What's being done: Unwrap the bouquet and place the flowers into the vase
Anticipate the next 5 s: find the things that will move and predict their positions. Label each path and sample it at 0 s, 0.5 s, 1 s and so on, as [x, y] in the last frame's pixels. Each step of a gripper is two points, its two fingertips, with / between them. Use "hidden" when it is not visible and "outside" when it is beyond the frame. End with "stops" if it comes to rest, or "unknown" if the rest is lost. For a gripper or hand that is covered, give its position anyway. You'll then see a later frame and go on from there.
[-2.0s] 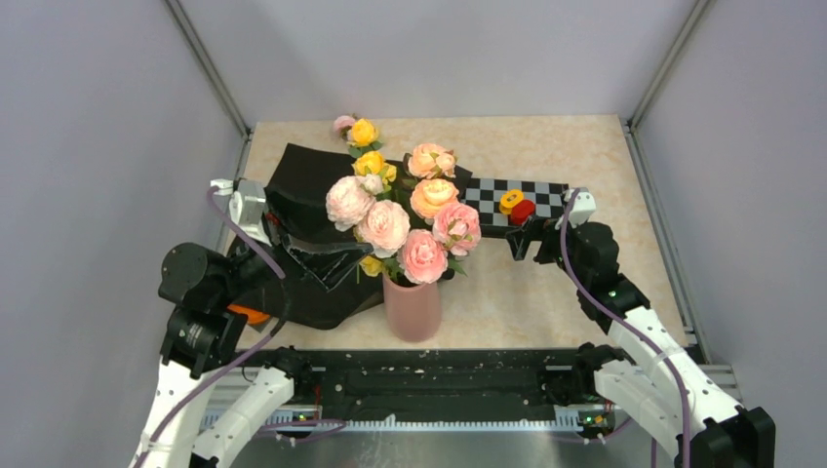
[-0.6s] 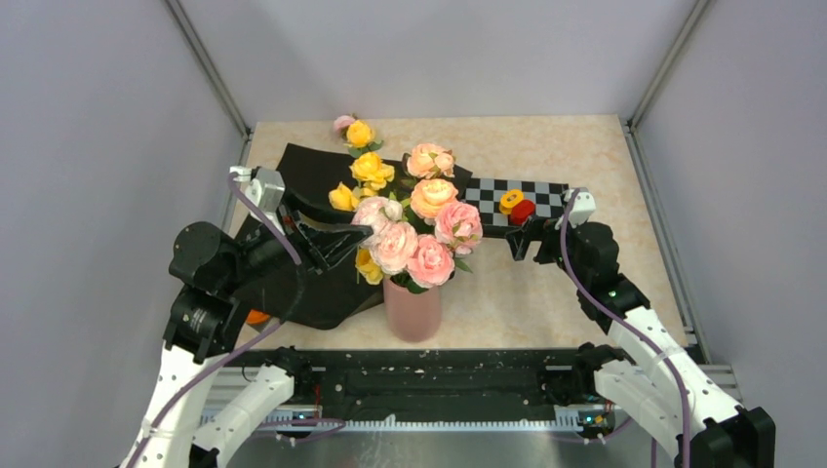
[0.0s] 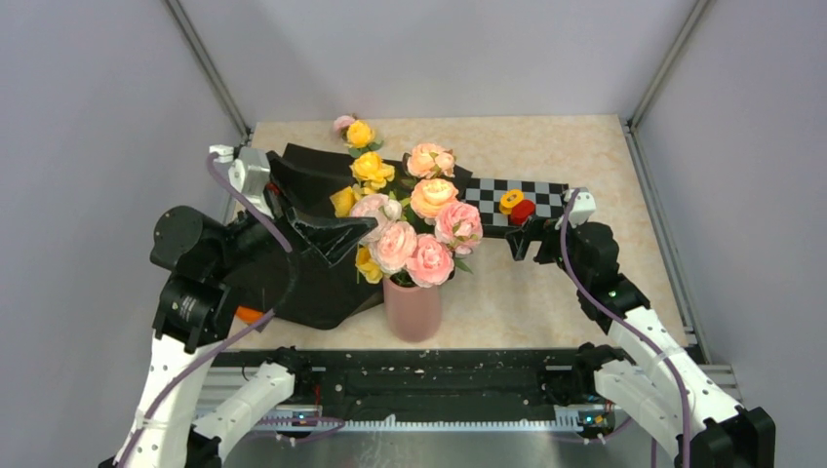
long-stemmed pink rose spray: [354, 175] [354, 175] [354, 175] [354, 175] [354, 175] [354, 175] [354, 175] [352, 175] [348, 176] [341, 170] [308, 131]
robot's left gripper: [354, 178]/[376, 216] [335, 121]/[371, 139] [305, 157]/[336, 148] [330, 189]/[356, 178] [344, 198]/[364, 191] [352, 203]/[367, 199] [357, 209]/[365, 208] [351, 210]/[357, 209] [354, 210]/[354, 210] [350, 211]/[350, 211] [327, 178]/[327, 178]

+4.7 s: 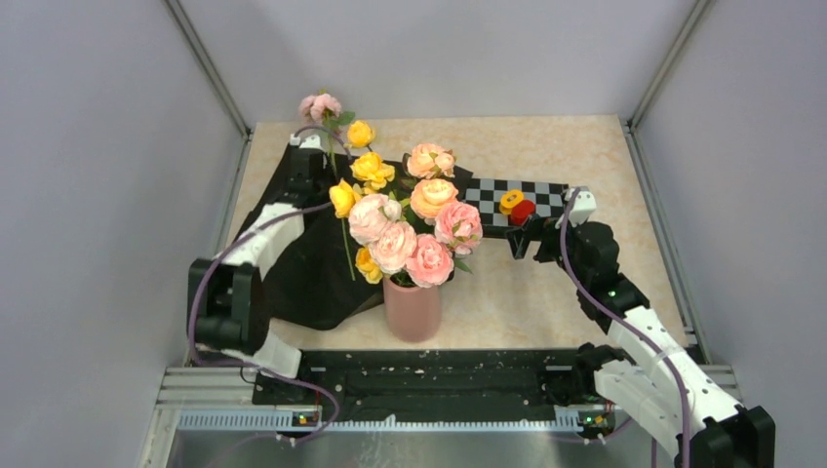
long-stemmed pink rose spray: [332, 155] [292, 114] [286, 104] [288, 105] [276, 99] [279, 82] [355, 80] [316, 89] [309, 97] [326, 112] [336, 130]
robot's left gripper: [341, 193]/[341, 193] [319, 175]/[319, 175] [320, 193]/[320, 193] [333, 230]/[333, 230] [333, 228]/[333, 228] [339, 204]/[339, 204] [382, 205]/[382, 205] [374, 205]/[374, 205] [370, 211]/[370, 211] [378, 222]/[378, 222] [384, 232]/[384, 232]

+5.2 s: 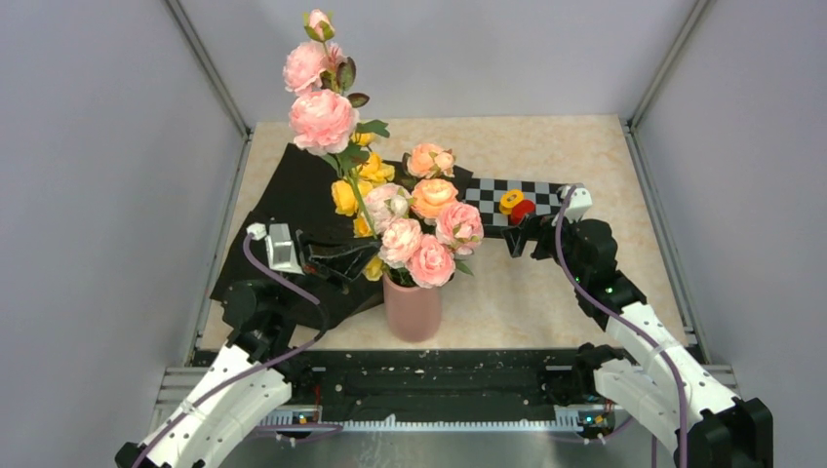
long-stemmed pink rose spray: [340, 137] [327, 176] [314, 214] [330, 229] [335, 233] stops
robot's left gripper: [385, 238]/[385, 238] [390, 247]/[390, 248] [376, 237]/[383, 252] [363, 236]/[372, 251] [368, 245]/[370, 247] [381, 247]/[382, 249] [378, 250]/[382, 257] [366, 252]/[382, 277] [328, 249]/[359, 272] [294, 247]/[333, 252] [289, 244]/[331, 242]

